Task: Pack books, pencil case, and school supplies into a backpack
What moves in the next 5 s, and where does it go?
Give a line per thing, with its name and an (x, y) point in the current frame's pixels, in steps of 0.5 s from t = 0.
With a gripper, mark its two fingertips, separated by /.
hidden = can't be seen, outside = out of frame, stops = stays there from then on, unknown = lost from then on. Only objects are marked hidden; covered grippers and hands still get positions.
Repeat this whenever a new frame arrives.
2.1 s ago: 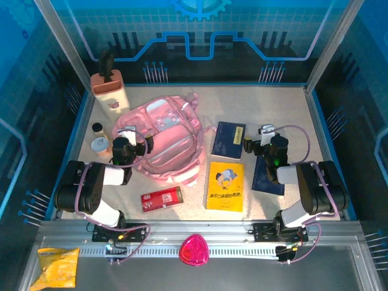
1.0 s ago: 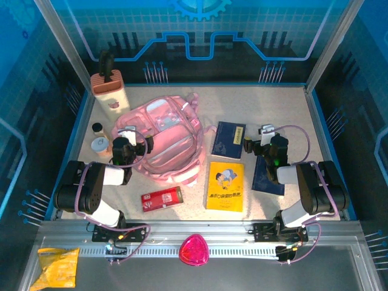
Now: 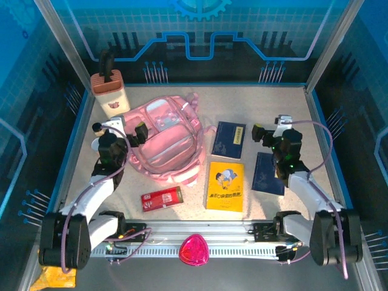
pink backpack: (161, 139) (161, 139) (161, 139) (161, 139) (165, 136) (175, 133) (181, 133) (181, 133) (182, 132) (182, 125) (181, 122)
robot's left gripper: (119, 124)/(141, 123) (119, 141)/(136, 131) (125, 172)/(140, 158) (136, 177)/(148, 161) (149, 169)/(161, 156) (151, 148)/(164, 137) (143, 143)/(159, 132) (156, 164)/(170, 153) (169, 171)/(183, 160) (155, 152)/(169, 141) (151, 156)/(165, 145)
robot's right gripper: (260, 124)/(281, 126) (246, 131)/(264, 138) (202, 148)/(221, 153) (192, 148)/(205, 151) (198, 147)/(199, 147) (199, 150)/(200, 150) (184, 157)/(196, 157) (205, 136)/(221, 141) (202, 142)/(213, 144) (190, 150)/(198, 151) (214, 127)/(229, 133)

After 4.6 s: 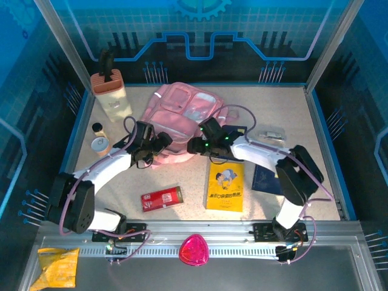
robot's left gripper: (154, 152)/(168, 141) (156, 161)/(170, 150) (177, 166)/(191, 158) (177, 158)/(188, 152) (156, 144)/(169, 138) (179, 153)/(192, 154) (195, 148)/(206, 151) (196, 143)/(206, 146) (188, 146)/(200, 151) (191, 138)/(201, 141) (194, 132)/(197, 132)
robot's right gripper: (190, 146)/(202, 149) (216, 127)/(231, 134) (212, 124)/(222, 129) (215, 124)/(216, 124) (205, 130)/(205, 130) (203, 133)/(203, 133) (206, 129)/(206, 129) (207, 128)/(208, 129) (204, 121)/(204, 121) stops

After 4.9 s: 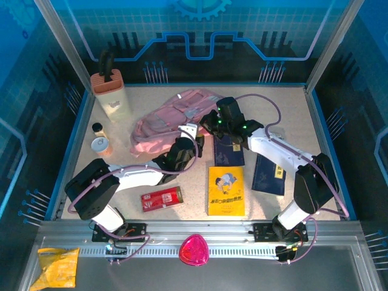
robot's left gripper: (194, 132)/(199, 133) (191, 133)/(191, 133) (173, 143)/(173, 143) (183, 149)/(183, 149) (183, 152)/(183, 152) (183, 151)/(183, 151) (181, 154)/(181, 154) (170, 150)/(170, 150) (170, 153)/(179, 154) (179, 146)/(189, 146) (168, 153)/(176, 149)
robot's right gripper: (202, 121)/(202, 121) (202, 120)/(203, 120) (207, 116)/(207, 116) (205, 112)/(208, 115) (208, 119)/(220, 129) (190, 142)/(201, 152) (195, 142)/(195, 143) (198, 134)/(199, 134) (207, 132)/(207, 132) (201, 131)/(202, 131) (201, 137)/(210, 145)

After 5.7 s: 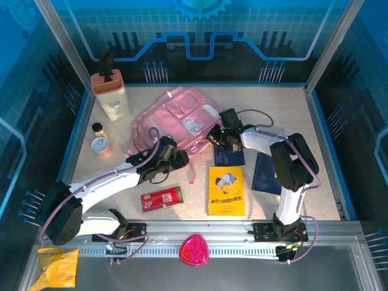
pink backpack: (176, 122) (173, 123) (172, 123) (173, 122) (174, 121) (174, 121) (180, 120) (177, 122) (177, 123) (175, 126) (170, 128)
robot's left gripper: (176, 159)/(184, 156) (192, 152)/(202, 152) (189, 148)/(200, 148) (190, 142)/(197, 142) (192, 139)/(192, 139) (172, 147)/(172, 147) (172, 157)/(172, 157) (180, 156)/(180, 156) (179, 158)/(179, 158) (158, 166)/(158, 166) (174, 162)/(174, 162)
robot's right gripper: (208, 138)/(208, 138) (202, 133)/(202, 133) (201, 130)/(202, 131) (201, 127)/(201, 128) (201, 125)/(202, 125) (203, 126)/(204, 127) (207, 113)/(210, 117) (197, 133)/(206, 142) (188, 146)/(191, 149) (196, 142)/(197, 142) (196, 120)/(207, 125)

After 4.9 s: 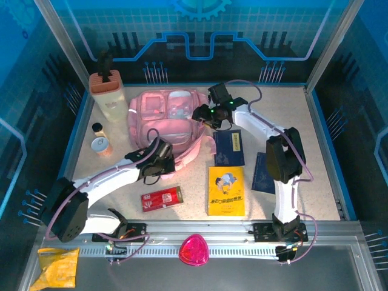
pink backpack: (169, 128) (171, 128) (173, 127) (175, 126) (176, 125) (176, 124) (175, 126) stops
robot's left gripper: (170, 164)/(170, 164) (180, 160)/(180, 160) (184, 160)/(184, 160) (156, 159)/(156, 159) (143, 152)/(143, 152) (138, 144)/(138, 144) (133, 144)/(139, 142) (154, 153)/(164, 150) (192, 187)/(202, 185) (204, 192)/(213, 190) (205, 192)/(212, 191)
robot's right gripper: (195, 118)/(203, 122) (192, 148)/(203, 155) (200, 148)/(201, 148) (213, 139)/(213, 139) (211, 139)/(212, 139) (210, 138)/(210, 139) (198, 148)/(201, 149) (210, 154)/(226, 159) (242, 191)/(256, 196) (236, 197)/(247, 202) (233, 197)/(242, 200)

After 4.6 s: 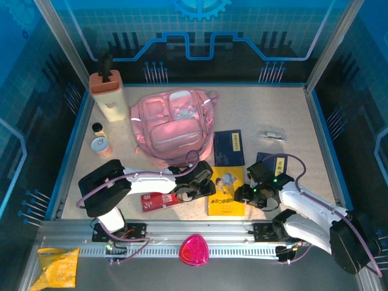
yellow book: (226, 191) (225, 191) (223, 190) (222, 190) (223, 188) (223, 187) (224, 185) (225, 185) (227, 185) stops
robot's left gripper: (205, 192)/(213, 191) (205, 192)/(212, 191) (205, 192)/(211, 191) (205, 192)/(212, 191) (200, 188)/(212, 186) (200, 192)/(213, 186) (205, 191)/(218, 183) (206, 190)/(212, 186) (209, 188)/(213, 185) (212, 188)/(216, 186) (216, 183)/(217, 182)
robot's right gripper: (236, 198)/(247, 202) (233, 197)/(242, 200) (232, 195)/(238, 197) (234, 195)/(235, 195) (235, 189)/(236, 189) (234, 188)/(234, 188) (233, 184)/(233, 184) (235, 190)/(235, 190) (237, 194)/(237, 194) (238, 195)/(238, 195) (237, 186)/(245, 193)

